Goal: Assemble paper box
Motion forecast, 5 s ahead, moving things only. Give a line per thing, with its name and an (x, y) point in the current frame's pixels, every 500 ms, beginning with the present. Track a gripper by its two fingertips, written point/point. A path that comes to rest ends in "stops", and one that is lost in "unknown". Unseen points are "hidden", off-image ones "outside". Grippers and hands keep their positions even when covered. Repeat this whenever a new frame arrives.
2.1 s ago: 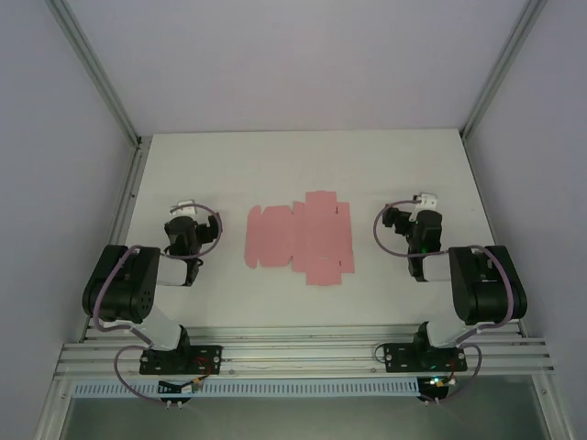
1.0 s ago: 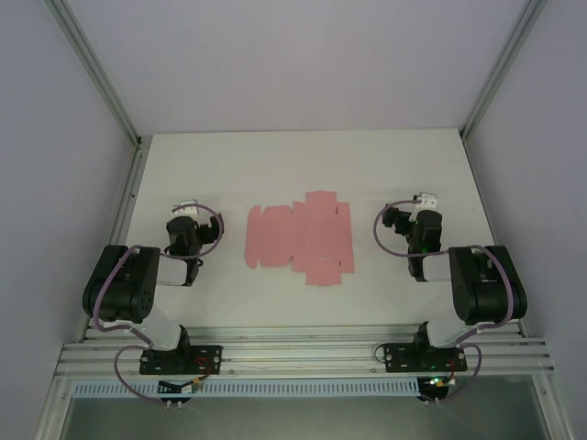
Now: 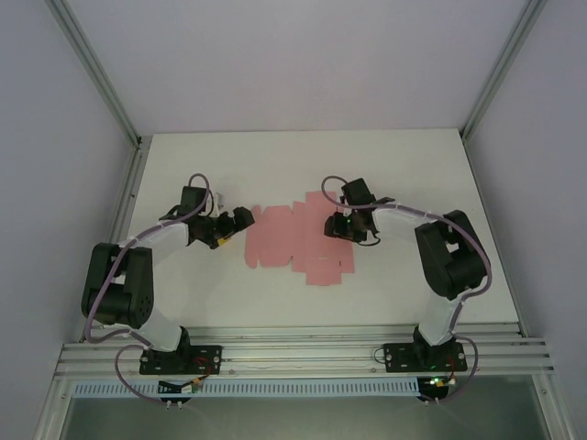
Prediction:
pink paper box blank: (303, 237) (304, 236) (307, 231) (307, 223) (308, 219) (307, 219) (304, 216) (303, 207) (303, 200) (306, 197) (305, 214)
robot's left gripper: (230, 232)/(253, 221) (245, 239)/(265, 228) (254, 237)/(274, 227) (258, 220)/(272, 210) (257, 207)/(266, 202) (267, 208)/(270, 201) (264, 206)/(266, 205) (263, 202)/(263, 202) (255, 196)/(255, 196) (247, 197)/(247, 197) (240, 197)/(242, 199)
robot's right gripper: (328, 230)/(341, 232) (331, 228)/(343, 231) (330, 227)/(341, 230) (329, 224)/(341, 228) (329, 223)/(340, 227) (327, 222)/(338, 225) (327, 222)/(338, 225) (339, 229)/(355, 234) (358, 219)/(372, 222) (355, 206)/(358, 204) (359, 201)/(359, 201)

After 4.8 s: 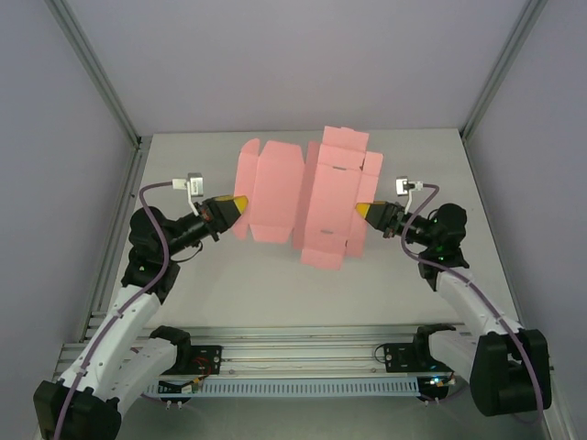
pink paper box blank: (308, 195) (299, 242) (306, 265) (321, 256) (317, 258) (317, 260) (313, 260) (312, 262) (306, 257) (318, 248) (313, 243)
robot's left gripper: (244, 196)/(244, 196) (197, 211)/(225, 204) (181, 207)/(214, 198) (243, 200)/(265, 209) (265, 194)/(273, 200) (276, 207)/(282, 213) (287, 212)/(295, 222) (293, 206)/(302, 216) (277, 196)/(296, 210) (229, 196)/(261, 203) (248, 232)/(267, 233)
robot's right gripper: (358, 204)/(358, 203) (361, 199)/(361, 199) (336, 240)/(336, 240) (323, 211)/(323, 210) (319, 216)/(319, 216) (320, 218)/(320, 218) (317, 218)/(317, 217) (318, 219)/(318, 219) (315, 215)/(315, 214) (330, 207)/(330, 207) (327, 204)/(327, 204)

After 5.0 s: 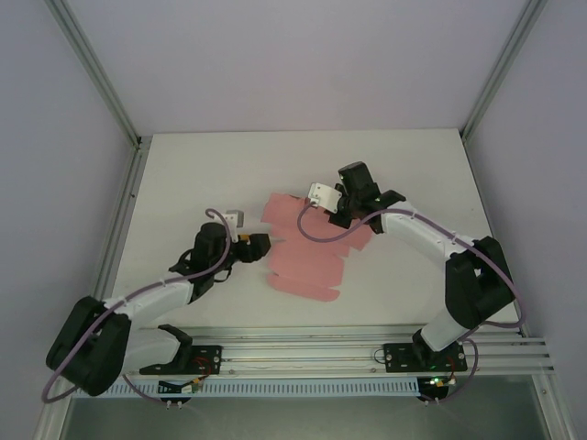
pink paper box blank: (313, 243) (312, 243) (311, 242) (310, 242) (309, 243) (308, 245) (308, 248) (307, 250) (314, 256) (318, 256) (314, 245)
robot's left gripper: (248, 232)/(267, 234) (240, 230)/(258, 229) (255, 235)/(271, 235) (256, 229)/(271, 229) (272, 227)/(272, 227) (274, 226)/(274, 226) (267, 234)/(267, 234) (277, 231)/(277, 231) (297, 245)/(298, 245) (305, 243)/(305, 243) (291, 225)/(306, 236)
robot's right gripper: (327, 204)/(327, 204) (326, 204)/(326, 204) (326, 205)/(326, 204) (326, 205)/(326, 205) (327, 205)/(327, 205) (328, 204)/(328, 204) (327, 214)/(328, 214) (330, 217)/(330, 217) (332, 220)/(332, 220) (333, 222)/(333, 222) (332, 211)/(332, 211)

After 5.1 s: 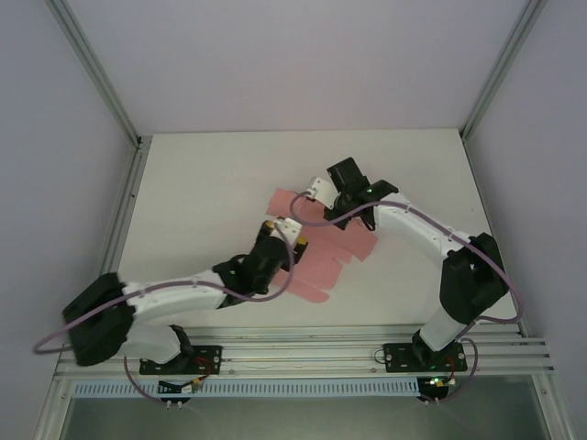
pink paper box blank: (313, 243) (310, 243) (308, 244) (311, 247) (315, 253) (317, 255) (316, 259) (316, 260) (316, 257) (313, 247) (311, 236)
robot's left gripper: (276, 221)/(298, 234) (189, 217)/(223, 208) (207, 218)/(235, 210) (248, 214)/(263, 213) (271, 227)/(283, 231) (273, 229)/(284, 233) (262, 226)/(275, 232) (277, 232)/(277, 232) (272, 227)/(272, 227) (272, 229)/(273, 229) (247, 215)/(274, 224)
robot's right gripper: (331, 205)/(332, 205) (322, 190)/(322, 190) (308, 203)/(308, 203) (308, 208)/(308, 208) (310, 212)/(310, 212) (312, 214)/(312, 214) (313, 219)/(313, 219) (314, 219)/(314, 218) (336, 216)/(338, 210) (334, 213)/(334, 213) (335, 199)/(335, 199)

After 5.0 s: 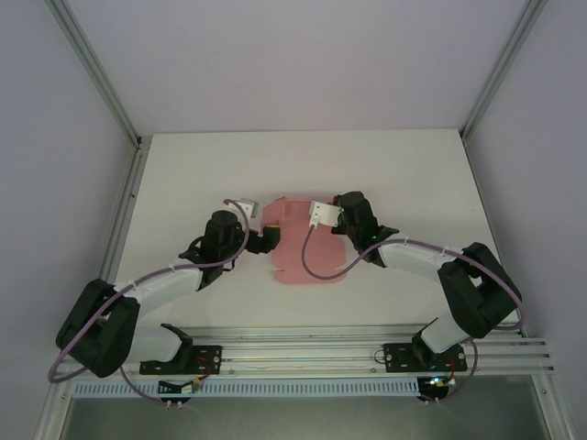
pink paper box blank: (311, 236) (309, 230) (309, 228) (314, 232) (315, 236) (312, 236) (313, 234) (314, 233) (313, 231) (306, 221) (283, 194)
robot's left gripper: (248, 216)/(275, 224) (205, 208)/(236, 201) (223, 210)/(250, 205) (262, 209)/(276, 211) (276, 233)/(286, 237) (278, 218)/(288, 222) (282, 214)/(290, 216) (278, 211)/(278, 211) (278, 210)/(279, 210) (272, 202)/(273, 202) (243, 187)/(243, 187)
robot's right gripper: (335, 199)/(335, 199) (333, 187)/(333, 187) (330, 199)/(330, 199) (331, 200)/(331, 200) (331, 206)/(331, 206) (330, 209)/(330, 209) (332, 211)/(332, 211) (328, 213)/(328, 213) (328, 212)/(328, 211) (338, 191)/(369, 168) (385, 184)/(414, 194)

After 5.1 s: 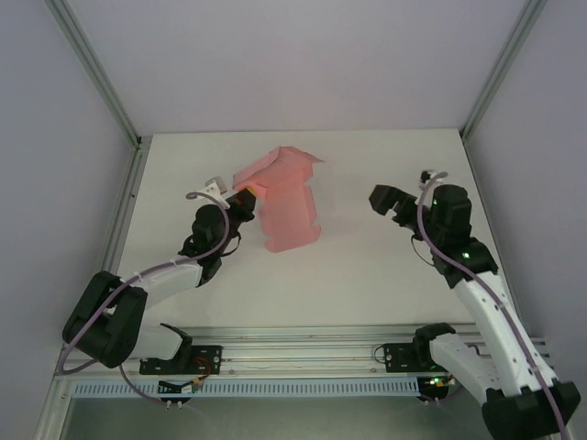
pink paper box blank: (280, 191) (288, 191) (292, 194) (295, 203) (298, 224) (295, 237) stops
robot's left gripper: (249, 186)/(249, 186) (263, 183)/(263, 183) (272, 185)/(272, 185) (275, 186)/(275, 186) (277, 189)/(277, 189) (274, 201)/(275, 201) (270, 201)/(270, 201) (272, 199)/(272, 200) (275, 202)/(275, 202) (268, 201)/(269, 201) (269, 202)/(269, 202)
robot's right gripper: (375, 188)/(401, 198) (342, 181)/(353, 187) (321, 187)/(331, 190) (305, 188)/(322, 189) (337, 216)/(357, 203) (349, 218)/(376, 202) (326, 218)/(352, 201) (324, 227)/(351, 209) (314, 209)/(343, 194) (333, 218)/(363, 199) (356, 216)/(381, 209)

